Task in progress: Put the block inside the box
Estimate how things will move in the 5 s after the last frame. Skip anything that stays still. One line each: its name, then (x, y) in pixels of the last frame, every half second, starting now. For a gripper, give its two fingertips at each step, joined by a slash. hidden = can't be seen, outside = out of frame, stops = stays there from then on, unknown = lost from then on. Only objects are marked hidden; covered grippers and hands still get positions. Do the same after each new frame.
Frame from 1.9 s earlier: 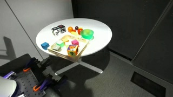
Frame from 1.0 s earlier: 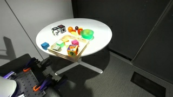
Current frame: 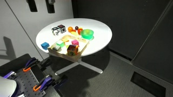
gripper: (51, 13)/(35, 12) (57, 19)/(44, 16) (61, 22)/(50, 18) (61, 24)/(51, 20) (61, 24)/(51, 21) (58, 30)/(48, 27) (55, 31)/(46, 28) (52, 34)/(43, 32) (48, 39)/(40, 36) (45, 42)/(37, 39) (46, 43)/(39, 40)

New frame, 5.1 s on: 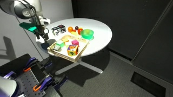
blue block: (45, 46) (45, 46) (45, 46) (45, 46) (45, 46) (45, 46) (45, 46) (45, 46) (45, 45) (47, 43) (48, 40)
gripper: (46, 43)/(39, 40) (46, 43)/(39, 40) (46, 44)/(39, 41) (47, 44)/(40, 41) (46, 45)/(39, 42) (47, 44)/(40, 42) (47, 45)/(40, 42) (46, 47)/(41, 44) (46, 46)/(42, 44) (47, 44)/(43, 42) (48, 40)/(44, 39)

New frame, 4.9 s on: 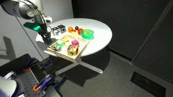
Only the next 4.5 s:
blue block: (48, 41) (48, 40) (52, 41) (57, 44) (60, 46) (62, 49) (64, 51) stops
gripper: (48, 41)/(44, 39) (48, 40)/(44, 38) (52, 41)/(48, 39) (56, 43)/(53, 40) (59, 42)/(55, 38) (57, 37)/(52, 31) (51, 34)/(46, 29) (45, 27)/(41, 24) (41, 19)/(38, 17) unknown

